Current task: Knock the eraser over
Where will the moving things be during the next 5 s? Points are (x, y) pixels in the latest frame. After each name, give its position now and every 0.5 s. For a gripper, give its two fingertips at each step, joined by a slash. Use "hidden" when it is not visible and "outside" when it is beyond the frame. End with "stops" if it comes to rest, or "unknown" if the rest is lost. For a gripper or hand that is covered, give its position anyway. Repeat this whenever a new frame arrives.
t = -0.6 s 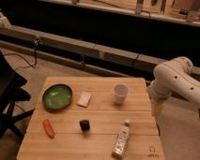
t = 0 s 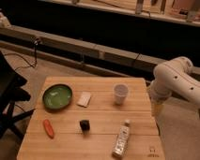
robot's right gripper: (154, 115)/(148, 92) (154, 115)/(148, 92) (154, 115)/(148, 92) (154, 114)/(148, 92) (152, 114)/(147, 92) (151, 114)/(145, 92) (150, 113)/(144, 91) (150, 113)/(143, 91) (149, 113)/(142, 91) (148, 113)/(142, 91) (148, 112)/(141, 91)

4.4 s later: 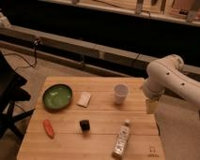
robot's right gripper: (148, 113)/(142, 91) (148, 112)/(141, 91) (147, 112)/(140, 91) (144, 110)/(138, 97) (123, 108)/(123, 106) (126, 108)/(125, 106) (120, 109)/(119, 107) (118, 110)/(118, 109) (116, 111)/(116, 109) (113, 111)/(112, 110) (111, 111)/(110, 110)

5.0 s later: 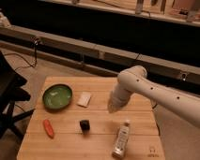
robot's right gripper: (111, 111)/(110, 110) (109, 112)/(108, 110) (107, 113)/(106, 112) (105, 113)/(105, 112) (104, 114)/(103, 113) (103, 115)/(102, 113) (101, 115)/(101, 114) (101, 115)/(100, 114) (100, 115)/(99, 114) stops

